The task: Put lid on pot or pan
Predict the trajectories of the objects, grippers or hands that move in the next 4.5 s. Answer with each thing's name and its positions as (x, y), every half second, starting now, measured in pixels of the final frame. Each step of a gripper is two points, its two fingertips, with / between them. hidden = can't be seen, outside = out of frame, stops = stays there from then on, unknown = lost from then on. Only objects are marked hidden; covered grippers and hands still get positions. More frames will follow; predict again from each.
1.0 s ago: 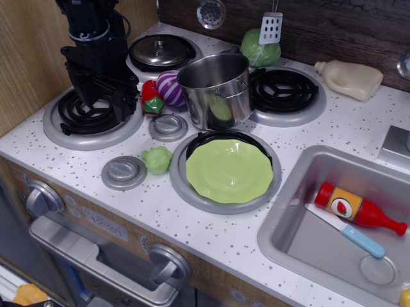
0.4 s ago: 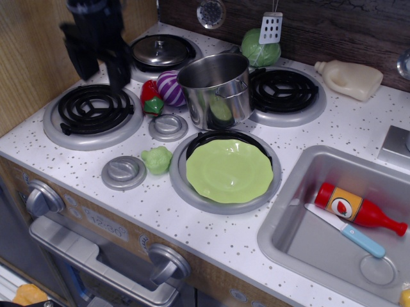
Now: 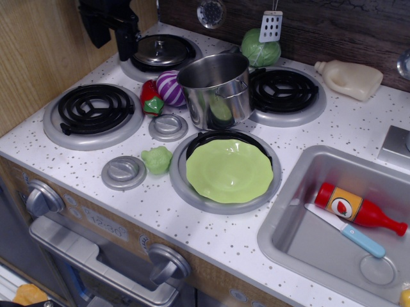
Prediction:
steel pot lid: (160, 51) (160, 51) (160, 51) (160, 51) (160, 51) (153, 55) (154, 49) (165, 50) (191, 52) (213, 58)
black gripper: (99, 46)/(126, 59) (126, 46)/(152, 60) (137, 44)/(163, 58) (147, 37)/(166, 53) (152, 41)/(161, 51) (147, 44)/(156, 52) (147, 36)/(159, 42) (157, 36)/(171, 42) (181, 39)/(197, 43) (202, 45)/(218, 47)

